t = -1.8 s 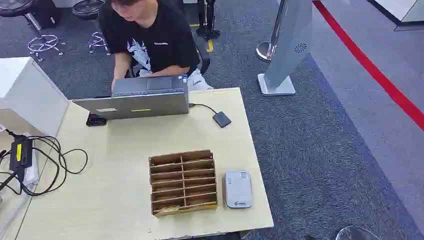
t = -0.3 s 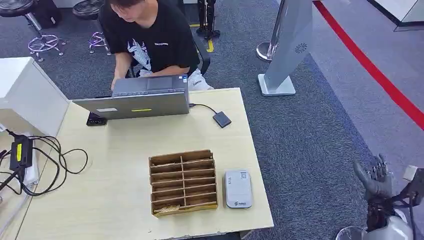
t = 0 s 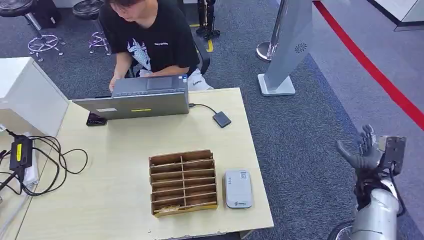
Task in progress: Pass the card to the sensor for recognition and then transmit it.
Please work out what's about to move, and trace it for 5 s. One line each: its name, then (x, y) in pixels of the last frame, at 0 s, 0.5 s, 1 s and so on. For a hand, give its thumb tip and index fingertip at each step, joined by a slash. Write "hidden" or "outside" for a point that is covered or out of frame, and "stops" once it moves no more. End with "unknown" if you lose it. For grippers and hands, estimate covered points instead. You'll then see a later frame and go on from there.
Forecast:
yellow card: hidden hidden hidden (188, 42) (237, 30) (235, 12) (234, 37) (252, 117) (236, 164) (211, 170) (210, 170)
robot hand: (337, 142)/(366, 126) (286, 105)/(313, 81) (260, 86)/(279, 57) (245, 58)/(254, 27) (245, 25)/(245, 2) (240, 17)/(242, 4) (239, 40)/(244, 29) (257, 119)/(261, 109) (244, 165)/(241, 156) (216, 173)/(213, 162) (215, 172)/(213, 160)
human hand on the left: (117, 87)/(112, 93) (121, 88)/(116, 93) (140, 55)/(143, 54) (179, 38)/(188, 34) (223, 29)/(232, 27) (209, 21)/(218, 17) (167, 49)/(173, 48) (131, 82)/(127, 88) (127, 82)/(123, 89) stops

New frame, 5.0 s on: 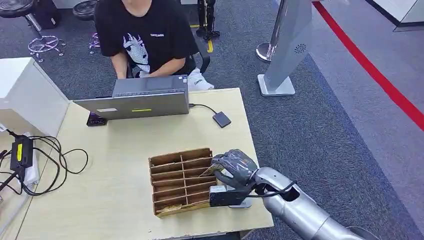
yellow card: (210, 170) (237, 160) (261, 161) (281, 162) (284, 165) (277, 172) (270, 180) (269, 178) (268, 174) (261, 124) (252, 86)
robot hand: (215, 172)/(213, 160) (241, 162)/(239, 152) (263, 165)/(263, 154) (281, 167)/(283, 155) (283, 170)/(286, 157) (279, 175)/(278, 163) (275, 181)/(271, 170) (274, 180)/(269, 168) (273, 177)/(269, 165) (264, 130)/(266, 117) (254, 91)/(257, 78)
human hand on the left: (128, 83)/(124, 89) (127, 83)/(123, 89) (126, 64)/(126, 70) (130, 42)/(134, 48) (159, 7)/(163, 10) (156, 6)/(157, 6) (152, 6)/(152, 2) (141, 29)/(140, 27) (127, 57)/(127, 61) (120, 80)/(116, 86) (135, 53)/(137, 57)

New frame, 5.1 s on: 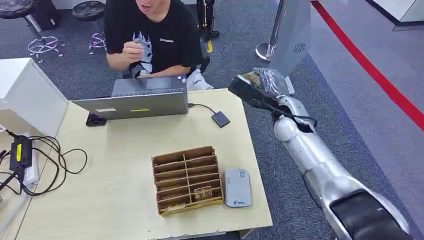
yellow card: (250, 79) (219, 69) (188, 59) (170, 53) hidden hidden hidden hidden hidden hidden hidden
robot hand: (252, 85)/(254, 72) (224, 90)/(225, 65) (197, 95)/(195, 59) (189, 107)/(187, 62) (205, 131)/(206, 83) (209, 151)/(211, 108) (205, 160)/(204, 119) (201, 161)/(196, 125) (197, 163)/(189, 129) (198, 164)/(187, 130) (198, 166)/(186, 132)
human hand on the left: (139, 46)/(143, 49) (149, 47)/(154, 53) (159, 48)/(165, 57) (149, 57)/(152, 67) (127, 72)/(122, 81) (127, 78)/(120, 87) (125, 81)/(120, 89) (122, 83)/(117, 90) stops

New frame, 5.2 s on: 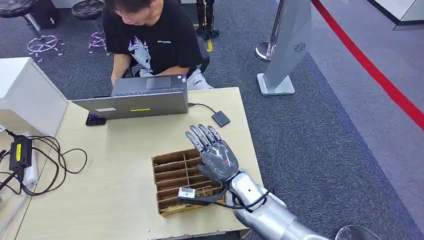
robot hand: (198, 166)/(185, 133) (198, 166)/(187, 141) (198, 165)/(189, 149) (196, 165)/(186, 145) (194, 165)/(181, 135) (193, 164)/(178, 131) (190, 148)/(178, 111) (192, 150)/(180, 113) (193, 154)/(179, 119) (193, 151)/(186, 135) (193, 150)/(187, 138)
human hand on the left: (121, 84)/(115, 91) (121, 84)/(115, 91) (121, 84)/(115, 91) (121, 84)/(115, 91) (121, 84)/(115, 91) (121, 84)/(115, 91) (121, 84)/(115, 91) (121, 84)/(115, 91) (143, 57)/(147, 62) (118, 87)/(103, 91) (107, 97)/(90, 106)

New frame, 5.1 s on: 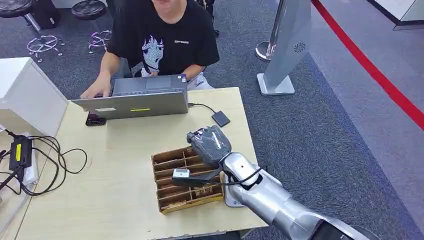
robot hand: (193, 150)/(187, 138) (194, 152)/(183, 128) (194, 154)/(180, 119) (199, 147)/(194, 109) (205, 164)/(210, 122) (209, 177)/(220, 135) (210, 175)/(220, 133) (208, 171)/(211, 132) (206, 167)/(200, 133) (204, 165)/(192, 133) (203, 166)/(190, 134)
human hand on the left: (106, 97)/(89, 108) (121, 88)/(113, 97) (134, 81)/(132, 87) (136, 74)/(131, 78) (173, 112)/(169, 118) (206, 146)/(204, 153) (201, 128)/(201, 137) (177, 90)/(179, 99) (165, 83)/(165, 90) (159, 79)/(157, 85) (160, 79)/(158, 85)

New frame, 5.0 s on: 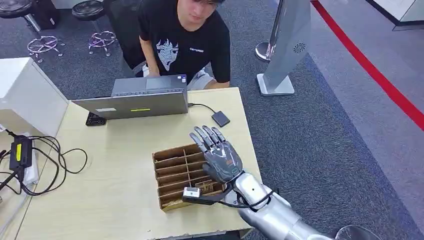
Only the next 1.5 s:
robot hand: (203, 166)/(190, 134) (201, 164)/(191, 147) (201, 163)/(195, 152) (201, 163)/(195, 152)
human hand on the left: (160, 79)/(158, 85) (160, 79)/(158, 85) (160, 79)/(158, 85) (150, 73)/(144, 80)

